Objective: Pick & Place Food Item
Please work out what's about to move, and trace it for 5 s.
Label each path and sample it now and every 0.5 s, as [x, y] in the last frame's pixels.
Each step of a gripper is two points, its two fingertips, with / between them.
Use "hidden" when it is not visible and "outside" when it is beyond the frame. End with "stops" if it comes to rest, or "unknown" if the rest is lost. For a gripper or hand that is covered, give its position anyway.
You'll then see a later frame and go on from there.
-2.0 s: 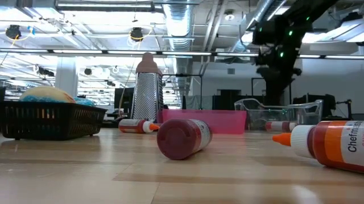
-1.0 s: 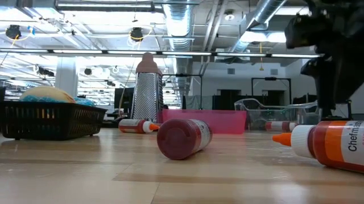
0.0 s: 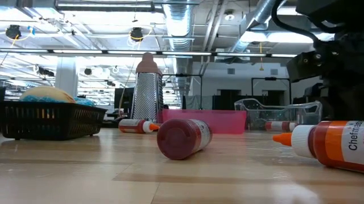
red food coloring bottle: hidden [260, 86] [262, 120] [263, 126] stops
red food coloring bottle: [185, 138] [185, 138] [185, 138] [185, 138] [185, 138] [185, 138] [185, 138] [185, 138] [177, 138] [183, 138] [183, 127]
robot's right gripper: [352, 151]/[341, 148] [242, 80]/[243, 77] [251, 75]/[253, 73] [255, 76]/[256, 75] [254, 83]/[254, 85] [261, 53]/[252, 54] [221, 95]/[197, 87] [222, 130]/[194, 116] [216, 142]/[187, 130] [223, 152]/[193, 142] [221, 151]/[207, 147]

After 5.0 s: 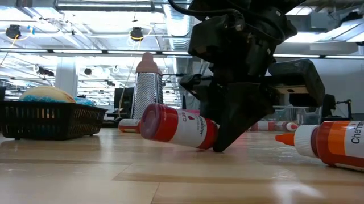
red food coloring bottle: [183, 127] [180, 97] [223, 69] [256, 72] [262, 86] [267, 100] [271, 113] [272, 122] [272, 127] stops
robot's left gripper: outside outside outside outside outside outside outside outside outside [139, 24]/[135, 21] [146, 85]/[146, 91]
robot's right gripper: [221, 151]/[207, 147] [193, 108]/[187, 105] [231, 70]/[231, 68] [268, 78]/[271, 77] [276, 96]/[280, 94] [275, 110]/[279, 108] [277, 115]/[280, 113] [274, 115]/[279, 112] [255, 107]/[258, 104] [228, 64]/[231, 66] [228, 26]/[228, 32]

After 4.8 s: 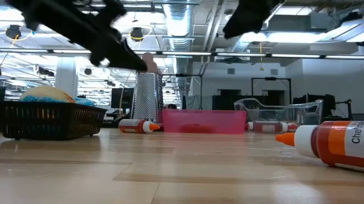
orange food coloring bottle: [138, 126] [138, 126] [138, 126] [141, 122] [155, 100] [170, 79] [185, 50] [195, 31] [199, 27] [200, 24] [200, 23]
robot's left gripper: [147, 64]/[147, 69] [138, 95]/[136, 99] [134, 112]/[123, 121] [145, 124]/[136, 132] [146, 127]/[141, 131] [166, 111]/[163, 115] [192, 36]/[190, 33] [205, 23]/[205, 19] [206, 21]/[206, 17] [208, 15]/[207, 10] [208, 15]/[207, 10]
robot's right gripper: [224, 34]/[225, 39] [229, 24]/[229, 30] [230, 22]/[229, 29] [231, 20]/[230, 27] [232, 19]/[231, 26] [232, 20]/[231, 27] outside [215, 0]/[211, 7] [204, 5]/[203, 9] stops

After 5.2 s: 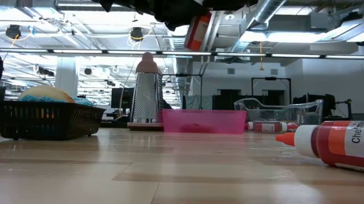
orange food coloring bottle: [200, 24] [214, 42] [242, 67] [259, 76] [277, 85] [282, 96] [284, 106] [285, 116] stops
robot's left gripper: [207, 19]/[206, 14] [195, 50]/[196, 48] [172, 73]/[167, 75] [153, 53]/[149, 48] [134, 8]/outside [132, 28]/[122, 18] [130, 29]/[119, 18] [129, 30]/[119, 19] [127, 27]/[114, 14] [126, 30]/[113, 19] [127, 30]/[114, 19]
robot's right gripper: [204, 5]/[203, 8] [212, 23]/[211, 25] [242, 58]/[242, 58] [258, 53]/[261, 52] [274, 72]/[278, 72] [278, 96]/[282, 94] [280, 112]/[284, 109] [272, 101]/[280, 96] [267, 73]/[270, 78] [289, 55]/[288, 66] [273, 100]/[276, 107]

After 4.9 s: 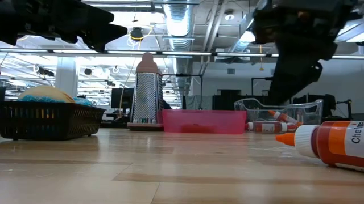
orange food coloring bottle: [332, 144] [332, 144] [332, 144] [332, 144] [345, 145] [348, 134] [321, 97] [285, 79] [276, 86] [278, 97] [274, 108]
robot's left gripper: [127, 30]/[114, 19] [127, 29]/[114, 18] [126, 30]/[114, 19] [126, 30]/[114, 18] [126, 30]/[114, 19] [126, 30]/[114, 19] [126, 32]/[113, 21] [126, 32]/[113, 21] [126, 34]/[113, 24] [126, 35]/[112, 25] [127, 38]/[115, 30]
robot's right gripper: [272, 97]/[275, 104] [284, 81]/[285, 93] [300, 108]/[302, 116] [293, 124]/[298, 131] [311, 156]/[311, 155] [303, 147]/[303, 147] [268, 90]/[268, 89] [255, 67]/[256, 66] [253, 87]/[253, 86] [260, 88]/[261, 88] [258, 91]/[259, 92]

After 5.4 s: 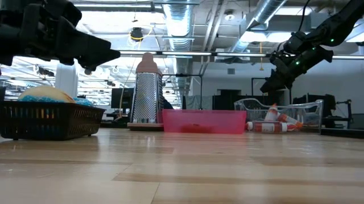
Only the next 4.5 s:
robot's left gripper: [120, 53]/[111, 45] [117, 53]/[106, 47] [122, 52]/[113, 46] [108, 52]/[97, 45] [101, 45]/[88, 37] [91, 42]/[76, 34] [98, 69]/[87, 60] [99, 78]/[88, 70] stops
robot's right gripper: [259, 90]/[260, 91] [255, 69]/[253, 75] [253, 67]/[250, 73] [253, 67]/[251, 73] [250, 65]/[247, 72] [249, 65]/[247, 72] [225, 40]/[223, 46] [216, 24]/[214, 31] [277, 31]/[270, 39] [293, 48]/[286, 54]

